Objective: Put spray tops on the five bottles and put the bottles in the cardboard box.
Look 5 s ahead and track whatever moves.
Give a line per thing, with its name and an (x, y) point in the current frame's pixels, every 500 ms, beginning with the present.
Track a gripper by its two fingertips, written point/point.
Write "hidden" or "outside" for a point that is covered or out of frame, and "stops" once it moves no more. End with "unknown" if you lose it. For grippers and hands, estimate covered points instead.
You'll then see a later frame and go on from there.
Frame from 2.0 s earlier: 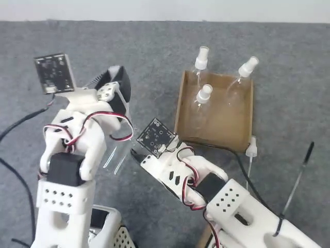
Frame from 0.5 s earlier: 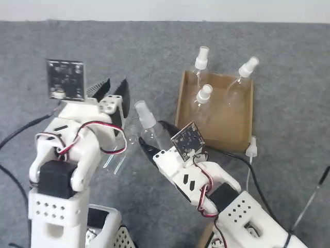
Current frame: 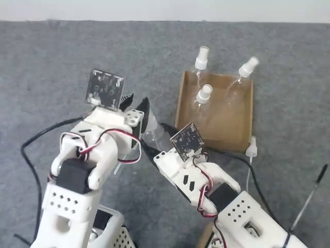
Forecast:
clear bottle with white spray top: (154, 133) (156, 129) (153, 122) (151, 114) (168, 102) (217, 95) (240, 93) (239, 97) (238, 100) (238, 103) (239, 105)
left gripper: (133, 94)/(147, 97) (106, 104)/(131, 108) (120, 113)/(146, 124) (133, 122)/(160, 140) (138, 125)/(168, 142) (139, 126)/(168, 144) stops
right gripper: (141, 139)/(160, 123) (141, 133)/(161, 117) (139, 126)/(159, 111) (137, 120)/(157, 106) (153, 106)/(175, 97) (204, 93)/(227, 91) (229, 85)/(251, 86) (228, 90)/(249, 92) (226, 93)/(248, 94) (227, 95)/(248, 96) (227, 97)/(250, 98)

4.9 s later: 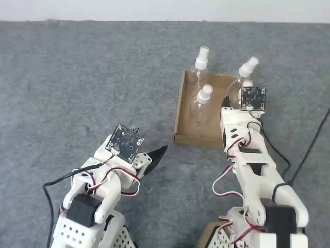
left gripper: (139, 128)/(168, 145) (139, 128)/(168, 145) (139, 128)/(168, 145) (139, 128)/(168, 145) (116, 124)/(152, 135) (91, 126)/(133, 135) (88, 132)/(128, 146) (88, 131)/(127, 141) (87, 131)/(126, 136) stops
right gripper: (227, 97)/(250, 98) (228, 97)/(252, 98) (230, 90)/(255, 91) (234, 78)/(259, 80) (220, 94)/(247, 91) (212, 134)/(238, 125) (217, 154)/(240, 144) (233, 150)/(255, 144) (248, 146)/(270, 145) (245, 144)/(265, 142) (252, 143)/(268, 142)

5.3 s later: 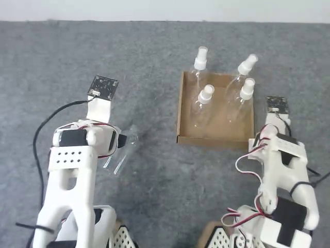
white spray top with tube: hidden hidden (275, 147) (243, 147) (201, 153) (173, 151) (160, 137) (161, 135) (164, 133) stops
left gripper: (88, 133)/(126, 138) (88, 133)/(127, 138) (88, 134)/(127, 136) (86, 135)/(127, 132) (83, 134)/(122, 129) (75, 134)/(113, 126) (69, 134)/(107, 124) (69, 134)/(106, 123) stops
right gripper: (258, 143)/(271, 143) (266, 143)/(276, 143) (269, 143)/(279, 141) (235, 144)/(245, 139) (192, 153)/(200, 146) (164, 151)/(171, 143) (151, 135)/(160, 129) (152, 131)/(162, 126) (155, 128)/(165, 123) stops

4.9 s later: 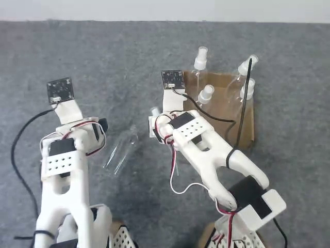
clear uncapped bottle: (122, 150) (122, 150) (122, 150) (122, 150) (122, 150) (122, 150) (122, 150) (122, 150) (122, 150) (117, 145) (139, 132)
white spray top with tube: (164, 133) (153, 127) (155, 145) hidden hidden (155, 145) stops
left gripper: (69, 133)/(106, 121) (69, 133)/(106, 121) (69, 133)/(106, 121) (46, 131)/(84, 118) (58, 123)/(101, 120) (72, 124)/(115, 128) (84, 130)/(124, 142) (95, 136)/(131, 153) (104, 141)/(134, 157) (104, 142)/(128, 153) (127, 132)/(146, 141)
right gripper: (155, 128)/(165, 123) (145, 121)/(156, 118) (142, 129)/(161, 121) (124, 146)/(142, 136) (150, 144)/(169, 133) (202, 161)/(219, 146) (237, 173)/(254, 159) (245, 179)/(263, 167) (243, 181)/(261, 169) stops

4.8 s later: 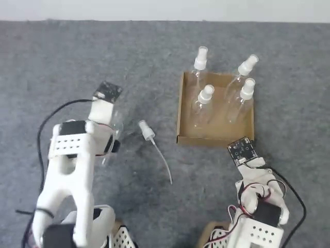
clear uncapped bottle: (109, 138) (183, 124) (238, 122) (250, 112) hidden hidden hidden hidden (301, 144) stops
left gripper: (99, 138)/(120, 145) (170, 121)/(184, 135) (226, 115)/(235, 133) (242, 103)/(247, 122) (246, 98)/(253, 121) (256, 104)/(267, 133) (243, 96)/(260, 124) (213, 79)/(238, 101) (183, 62)/(216, 78) (114, 90)/(151, 101) (91, 123)/(128, 131)

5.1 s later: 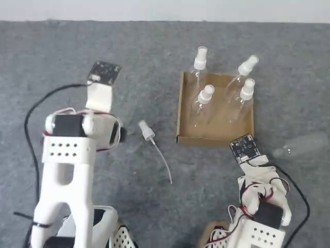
clear uncapped bottle: (301, 144) (301, 144) (301, 144) (301, 144) (301, 144) (309, 145) (315, 146) hidden hidden hidden hidden
left gripper: (90, 127)/(126, 134) (97, 138)/(131, 144) stops
right gripper: (244, 178)/(262, 167) (254, 168)/(272, 158) (282, 158)/(299, 145) (303, 151)/(318, 134) (297, 153)/(307, 133) (296, 159)/(311, 139) (293, 165)/(312, 150) (288, 167)/(308, 158) (285, 163)/(305, 158) (282, 159)/(301, 157) (282, 152)/(303, 148)

